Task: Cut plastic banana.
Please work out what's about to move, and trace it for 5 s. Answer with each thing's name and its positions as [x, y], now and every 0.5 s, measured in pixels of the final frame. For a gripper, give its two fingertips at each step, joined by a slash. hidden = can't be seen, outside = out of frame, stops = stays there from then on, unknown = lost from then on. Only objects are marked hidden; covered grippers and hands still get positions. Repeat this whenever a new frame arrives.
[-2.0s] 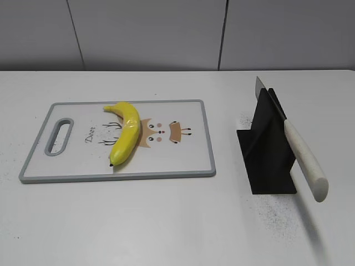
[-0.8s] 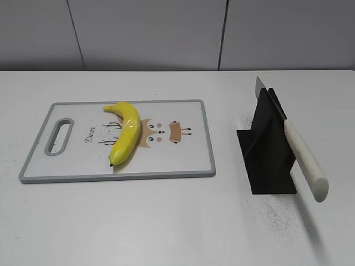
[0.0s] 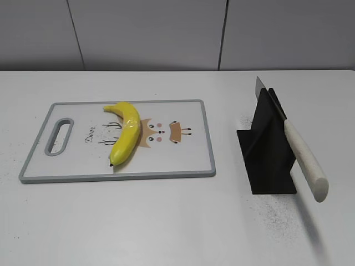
white-handled knife: [293, 137] [293, 137] [293, 137] [293, 137] [293, 137] [305, 107] [312, 60] [266, 45] [215, 33] [169, 56] [152, 71]
robot's left gripper: outside outside outside outside outside outside outside outside outside [12, 37]/[28, 67] [84, 61]/[84, 89]
robot's right gripper: outside outside [317, 137]/outside [286, 167]/[322, 166] [291, 169]/[303, 169] [305, 132]/[318, 132] [326, 66]/[339, 67] [315, 21]/[326, 19] [238, 40]/[244, 35] [207, 59]/[209, 52] [181, 70]/[180, 63]

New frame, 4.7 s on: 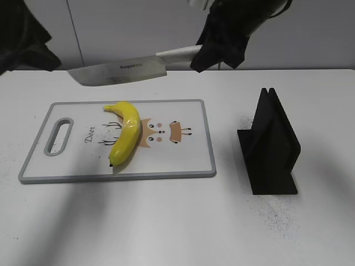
white-handled knife: [154, 64] [151, 75] [149, 87] [149, 100] [155, 115] [154, 87] [160, 69] [182, 60] [215, 32] [248, 52] [270, 69]
robot's left gripper: [52, 38]/[59, 69] [87, 67]/[88, 90] [95, 88]/[95, 88] [111, 121]/[111, 121] [115, 119]/[115, 120] [105, 92]/[105, 92] [99, 71]/[99, 72] [87, 36]/[98, 67] outside/[11, 28] outside outside
robot's right gripper: [194, 67]/[194, 61] [180, 77]/[179, 70] [180, 76]/[180, 69] [189, 117]/[189, 112] [194, 130]/[195, 125] [199, 93]/[199, 87] [203, 74]/[202, 67] [216, 78]/[216, 72] [236, 46]/[242, 42] [259, 66]/[269, 64] [291, 87]/[303, 87]

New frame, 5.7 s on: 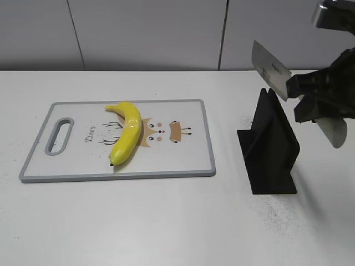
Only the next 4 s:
white-handled knife: [300, 95] [303, 92] [298, 106] [293, 118] [292, 123] [290, 129] stops
robot's right gripper: [301, 114]/[312, 114] [303, 111]/[314, 112] [299, 120]/[310, 120] [290, 142]/[301, 144] [280, 150]/[325, 150] [344, 188]/outside outside outside outside

